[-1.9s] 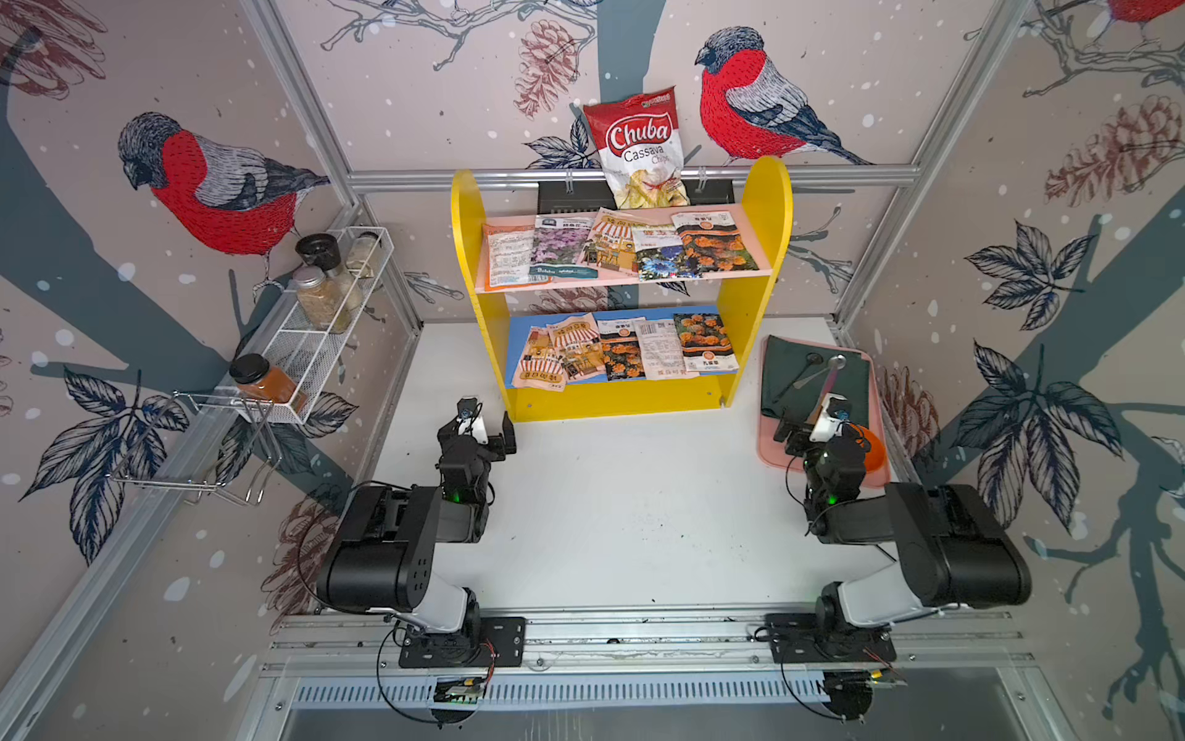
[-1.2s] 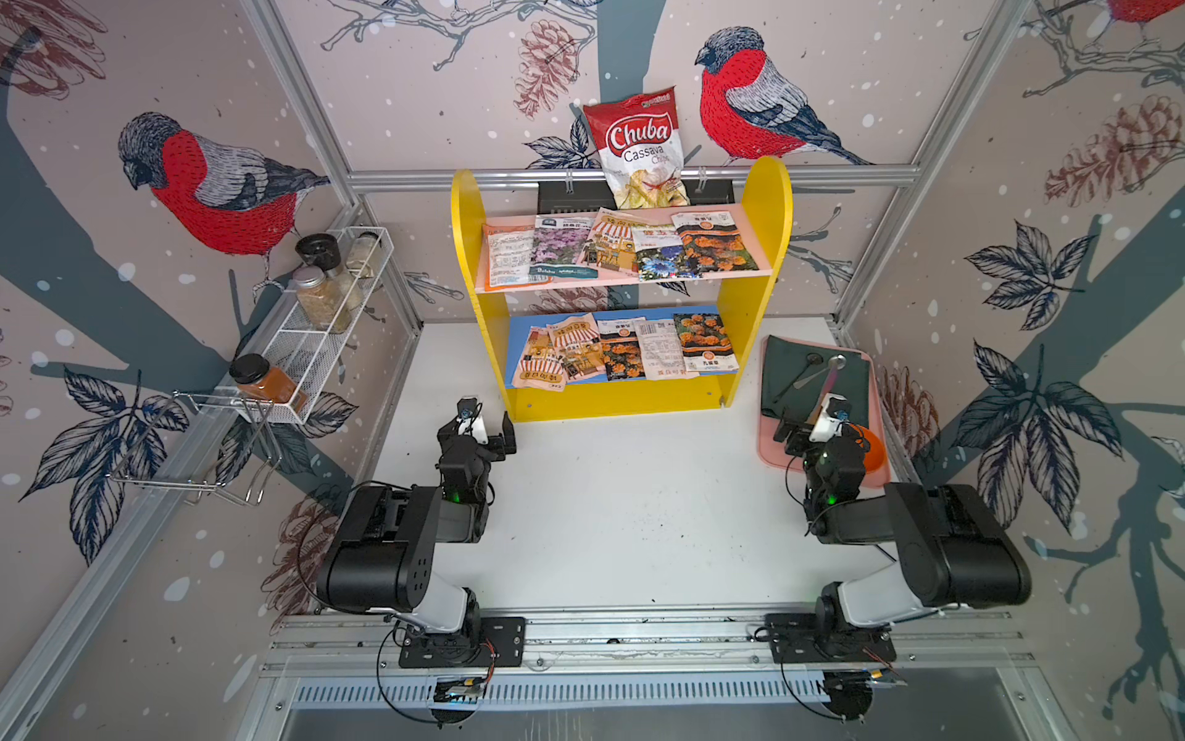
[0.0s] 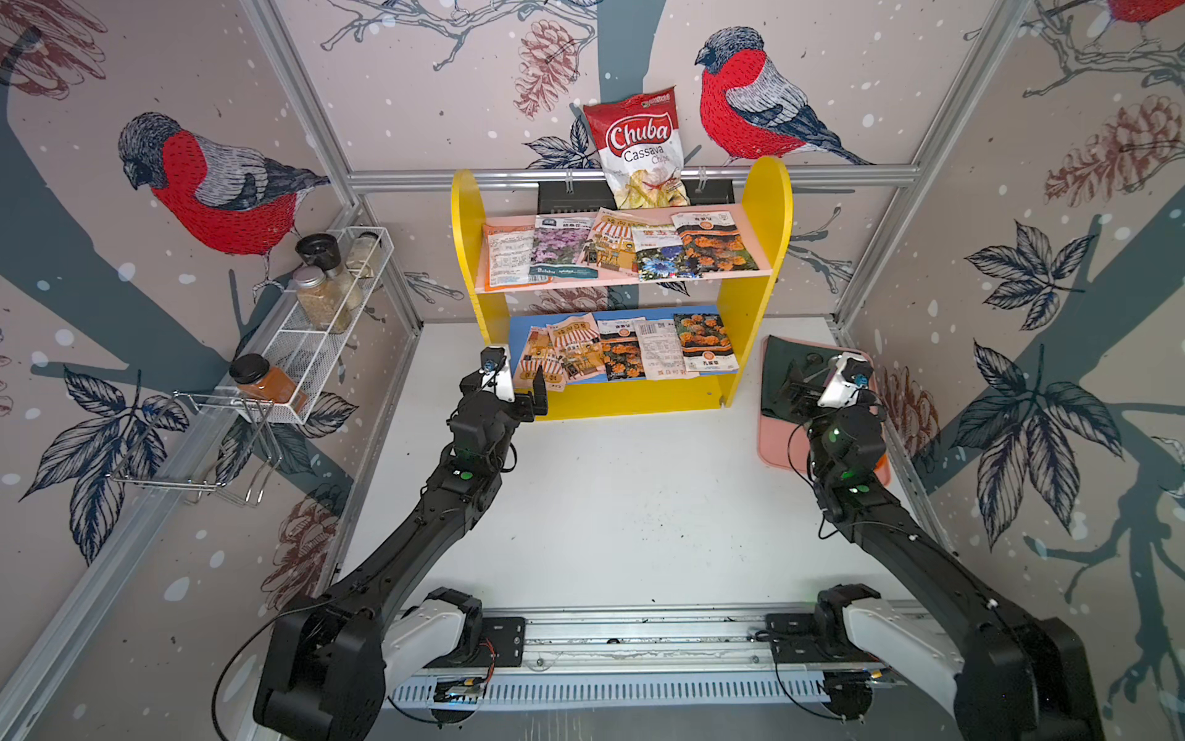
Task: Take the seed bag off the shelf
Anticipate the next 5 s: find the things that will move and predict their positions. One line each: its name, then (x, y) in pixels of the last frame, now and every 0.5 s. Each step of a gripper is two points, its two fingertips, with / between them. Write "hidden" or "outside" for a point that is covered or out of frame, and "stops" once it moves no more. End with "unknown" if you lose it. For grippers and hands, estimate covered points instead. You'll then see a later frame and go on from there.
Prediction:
robot's left gripper: (489, 366)/(539, 368) (524, 373)/(571, 377) (559, 346)/(598, 347) (593, 311)/(622, 296) (616, 302)/(642, 283) (628, 303)/(656, 286) (623, 303)/(653, 292) (606, 311)/(643, 316) (600, 323)/(640, 331) stops
robot's right gripper: (793, 363)/(846, 375) (764, 353)/(818, 360) (759, 306)/(803, 316) (774, 274)/(796, 296) (761, 266)/(771, 287) (755, 260)/(762, 280) (751, 257)/(754, 275) (746, 259)/(748, 275) (748, 258)/(750, 273) (760, 251)/(762, 265) (757, 255)/(758, 261)

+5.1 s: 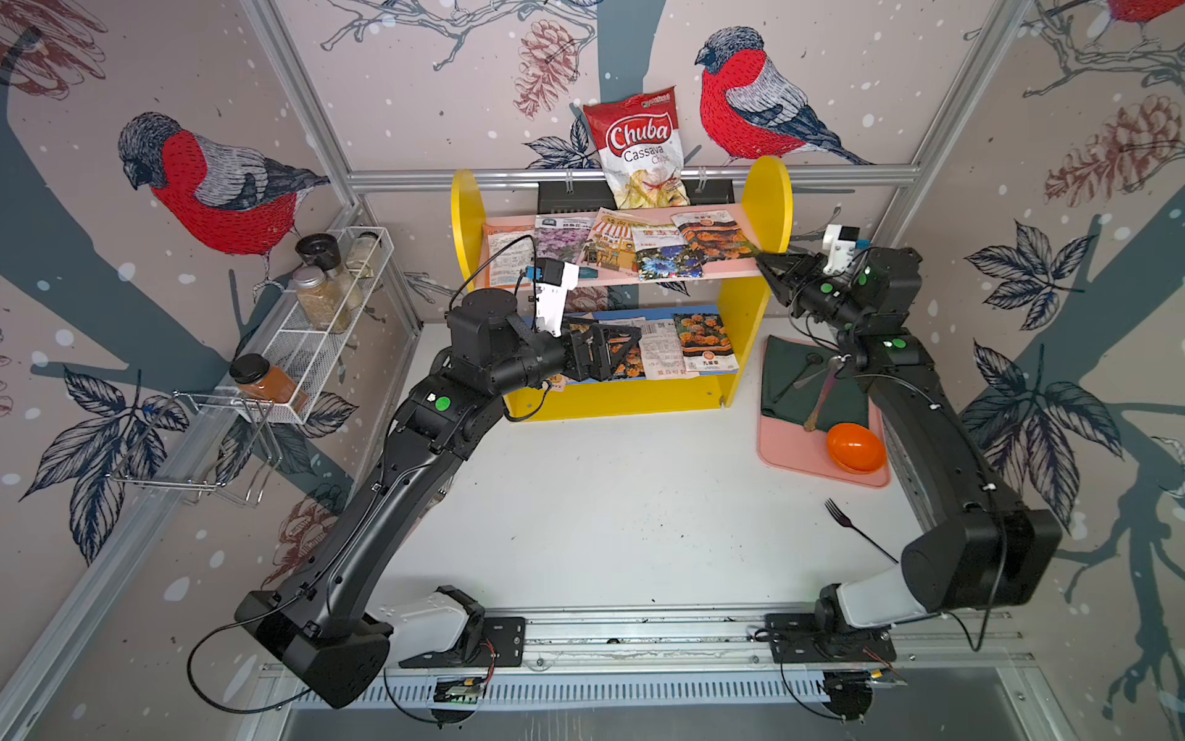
orange flower seed bag: (717, 237) (717, 237) (719, 239) (721, 242) (724, 244) (724, 244) (724, 243) (730, 237) (736, 240) (744, 271) (741, 360)
robot's left gripper: (600, 324)/(639, 333) (599, 327)/(638, 336) (600, 325)/(639, 335) (601, 325)/(640, 334) (600, 325)/(639, 334) (600, 325)/(639, 334) (600, 325)/(639, 334) (600, 326)/(639, 335) (602, 321)/(640, 328) (606, 326)/(643, 334) (588, 374)/(627, 389)
robot's right gripper: (758, 255)/(758, 261) (757, 262)/(757, 264) (763, 268)/(763, 269) (765, 274)/(766, 287) (761, 258)/(764, 277) (754, 260)/(755, 274) (754, 260)/(754, 265) (756, 265)/(756, 267) (764, 262)/(764, 264) (775, 300)/(775, 301) (775, 390)/(775, 391)

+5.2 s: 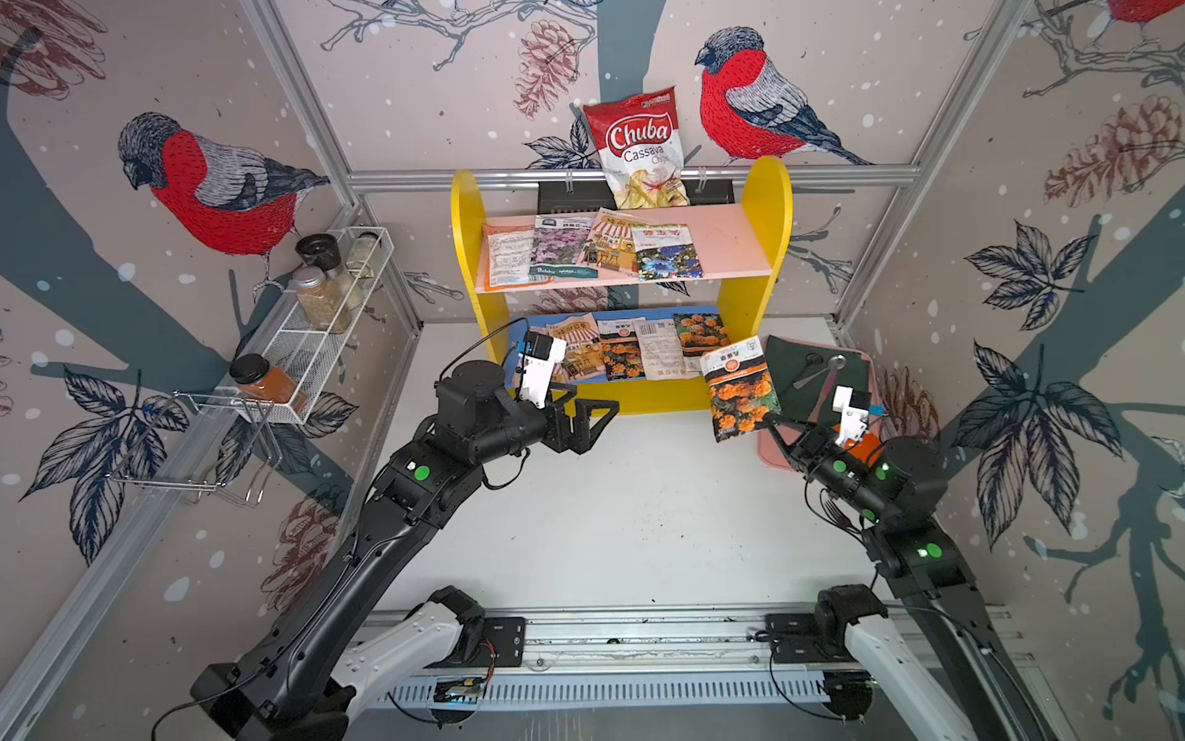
orange flower seed bag: (741, 389) (735, 422) (729, 450) stops
robot's left gripper: (578, 389)/(617, 405) (556, 402)/(599, 421) (552, 407)/(596, 425) (553, 407)/(596, 424) (553, 407)/(597, 424) (556, 401)/(599, 417) (569, 369)/(613, 378) (593, 327)/(631, 313) (612, 303)/(643, 279) (631, 294)/(653, 273) (637, 284)/(652, 266)
robot's right gripper: (766, 415)/(766, 416) (748, 454)/(749, 455) (747, 469)/(748, 470) (748, 469)/(749, 471) (743, 461)/(760, 482) (751, 448)/(780, 476) (760, 394)/(793, 412) (748, 314)/(778, 329) (710, 287)/(722, 302) (699, 273)/(705, 285) (697, 269)/(701, 278)

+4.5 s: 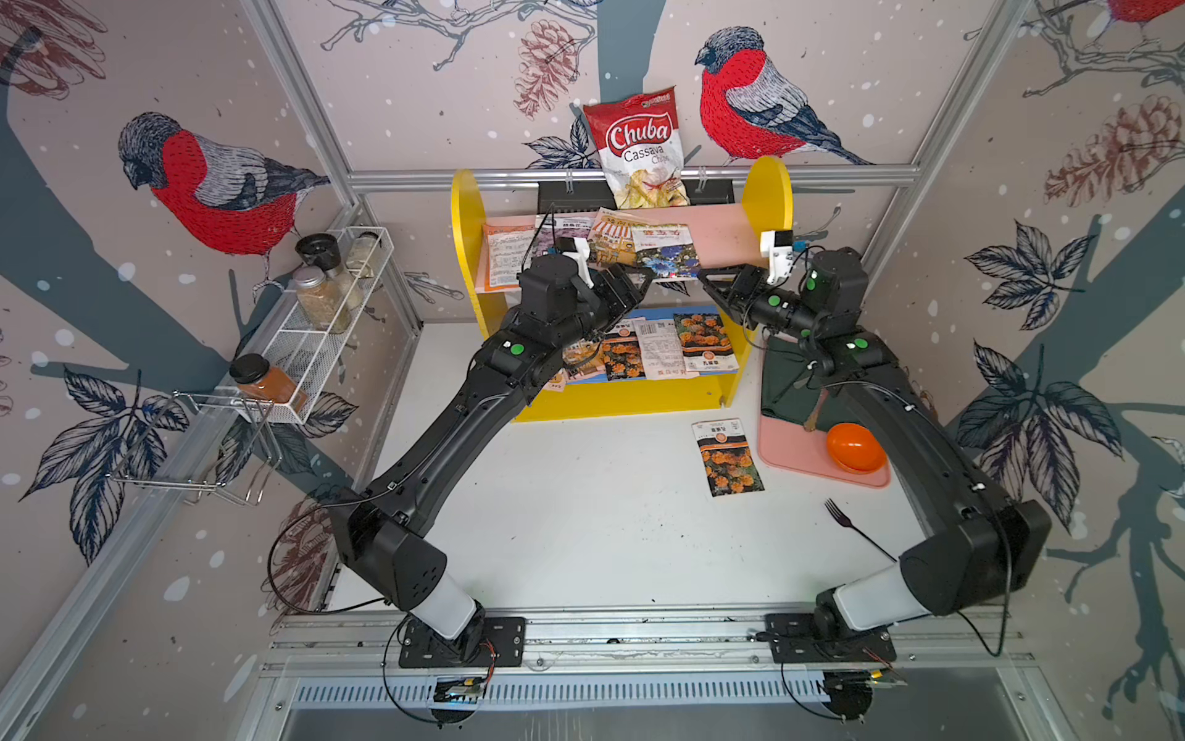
robot's left gripper: (631, 293)/(652, 272) (637, 283)/(653, 266) (644, 284)/(656, 270) (643, 283)/(655, 269) (640, 284)/(651, 269) (639, 286)/(652, 268) (647, 281)/(656, 267) (648, 274)/(649, 272) (645, 278)/(646, 277) stops

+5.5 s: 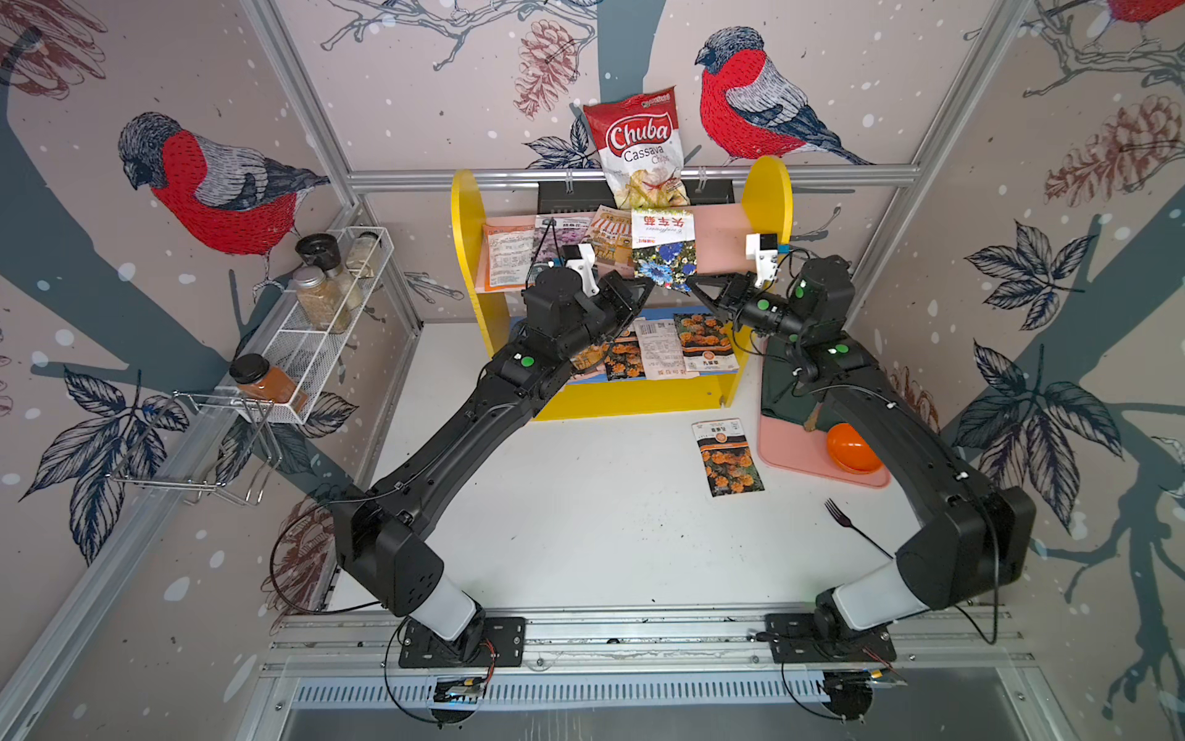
blue flower seed bag: (663, 248) (671, 287) (672, 339) (670, 389) (673, 424) (677, 439) (679, 451) (679, 458) stops
robot's left gripper: (652, 283)/(653, 282) (661, 323)/(662, 322) (663, 378)/(664, 377) (656, 426)/(657, 425) (660, 458)/(661, 457) (667, 470)/(668, 470) (673, 485)/(674, 485) (675, 495)/(676, 494) (673, 497)/(677, 494) (672, 498)/(678, 493) (672, 487)/(685, 479)
robot's right gripper: (687, 280)/(687, 281) (694, 318)/(695, 319) (699, 371)/(699, 372) (695, 419)/(696, 420) (697, 450)/(697, 451) (700, 462)/(701, 463) (703, 478)/(705, 479) (704, 488)/(706, 489) (703, 483)/(704, 484) (701, 479)/(709, 484) (698, 467)/(725, 483)

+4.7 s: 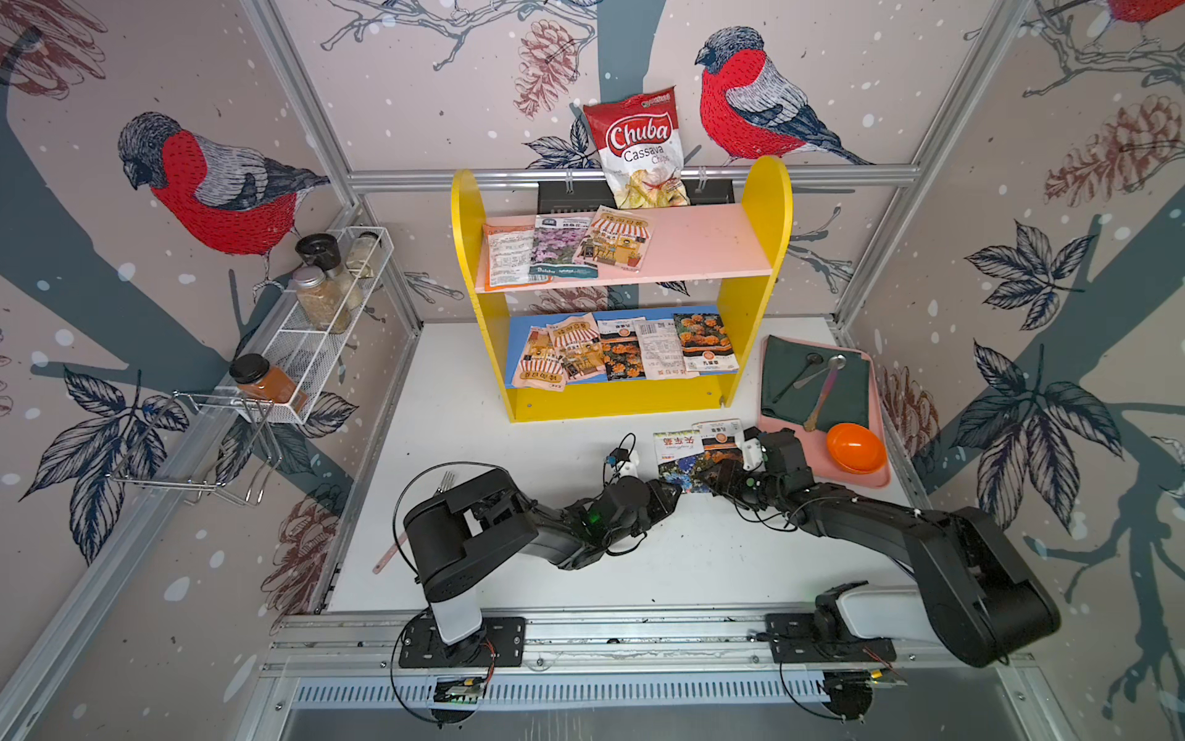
robot's left gripper: (672, 494)/(681, 488) (666, 478)/(695, 464) (659, 420)/(696, 411) (606, 360)/(653, 362) (552, 365)/(606, 373) (536, 380)/(591, 387) stops
robot's right gripper: (698, 476)/(713, 485) (701, 456)/(730, 472) (719, 409)/(746, 420) (700, 330)/(732, 335) (643, 252)/(686, 251) (612, 256)/(651, 250) (597, 251)/(633, 241) (593, 268)/(632, 250) (598, 278)/(640, 255) (622, 276)/(665, 254) (627, 256)/(674, 239)

